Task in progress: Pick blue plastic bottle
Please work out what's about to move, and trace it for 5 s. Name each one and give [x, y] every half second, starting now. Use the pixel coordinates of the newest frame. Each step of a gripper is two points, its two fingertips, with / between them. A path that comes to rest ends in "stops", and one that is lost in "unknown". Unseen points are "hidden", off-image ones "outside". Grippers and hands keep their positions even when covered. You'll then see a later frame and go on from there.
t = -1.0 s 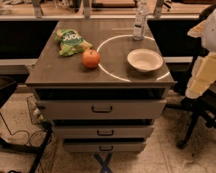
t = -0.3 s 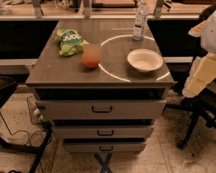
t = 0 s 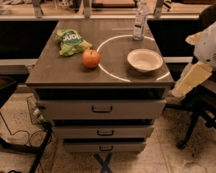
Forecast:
robot gripper: [174, 93]/[187, 40] [167, 80]/[191, 37] [164, 60]/[198, 23] [164, 49]/[203, 15] [157, 42]/[194, 12] [147, 32]/[183, 7] [140, 22]/[171, 1] [132, 19]/[162, 1] [125, 21]/[152, 3] [124, 23]/[146, 10] [128, 25]/[148, 16]

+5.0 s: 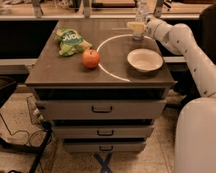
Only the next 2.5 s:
clear plastic bottle with white label: [141, 21] [141, 20] [140, 20] [139, 19] [138, 17] [136, 9]
robot gripper: [128, 25]/[148, 16] [133, 25]/[143, 20] [133, 25]/[142, 20] [131, 25]/[140, 19] [130, 22]/[139, 17] [128, 15]/[137, 10]

